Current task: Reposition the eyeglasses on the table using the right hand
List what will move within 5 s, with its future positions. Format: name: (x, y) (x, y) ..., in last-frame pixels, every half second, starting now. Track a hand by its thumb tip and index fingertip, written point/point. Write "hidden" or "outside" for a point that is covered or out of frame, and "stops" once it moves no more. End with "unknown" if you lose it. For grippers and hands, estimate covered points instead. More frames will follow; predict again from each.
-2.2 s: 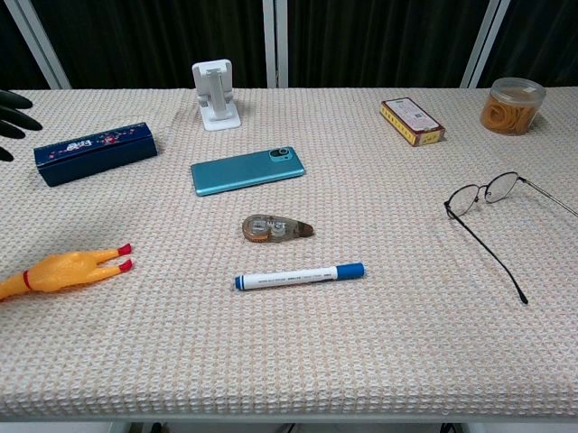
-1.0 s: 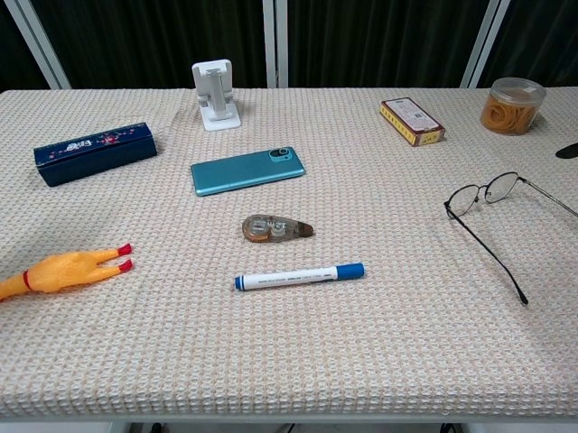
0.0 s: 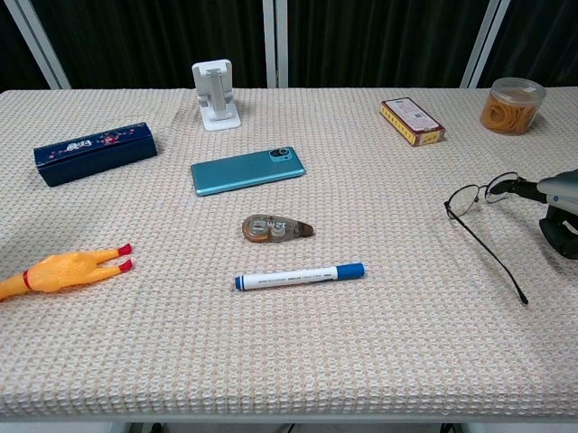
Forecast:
black thin-framed eyeglasses: (499, 209) (493, 201) (459, 164) (471, 171) (476, 174) (475, 172) (475, 172) (462, 177) (455, 181) (450, 184) (449, 185)
right robot hand: (543, 223)/(490, 190) (524, 216)/(474, 187) (519, 210)/(471, 182) (555, 215)/(499, 182) (576, 185)/(568, 148) outside (576, 141)/(549, 104) (543, 169)/(497, 134) (521, 188)/(475, 153) (503, 204)/(458, 170) (495, 207)/(450, 175)

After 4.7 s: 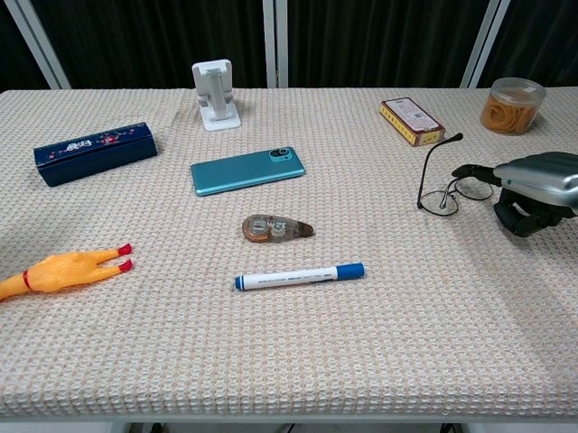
right robot hand: (498, 207)/(452, 174) (493, 207)/(449, 176) (508, 141)/(457, 92) (484, 187)/(418, 127) (452, 201)/(400, 154) (466, 198)/(421, 156) (477, 202)/(436, 163) (485, 204)/(443, 161) (510, 220)/(466, 177) (501, 223)/(458, 181) (509, 214)/(465, 171)

